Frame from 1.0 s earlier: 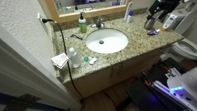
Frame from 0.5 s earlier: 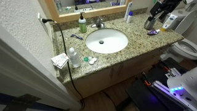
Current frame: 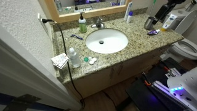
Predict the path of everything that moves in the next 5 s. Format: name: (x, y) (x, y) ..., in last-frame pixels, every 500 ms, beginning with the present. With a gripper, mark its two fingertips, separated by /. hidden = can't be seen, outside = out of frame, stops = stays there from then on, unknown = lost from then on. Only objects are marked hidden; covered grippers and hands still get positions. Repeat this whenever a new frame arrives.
gripper: (160, 19)/(154, 23) (155, 18)/(149, 23) (144, 10)/(138, 15) (135, 19)/(128, 23) (126, 17)/(119, 21) (119, 18)/(111, 20) (113, 15)/(104, 16) (112, 20)/(104, 22) (108, 20)/(100, 21) (108, 20)/(100, 21) (106, 19)/(98, 20)

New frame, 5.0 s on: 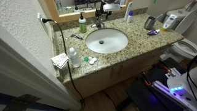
gripper: (106, 19)/(98, 20) (105, 19)/(97, 20) (104, 20)/(98, 21) (102, 19)/(100, 20) (102, 17)/(100, 17) (104, 7)/(102, 6) (110, 12)/(103, 11) (108, 18)/(99, 18) (105, 19)/(100, 19) (103, 18)/(100, 18) (102, 14)/(100, 14)

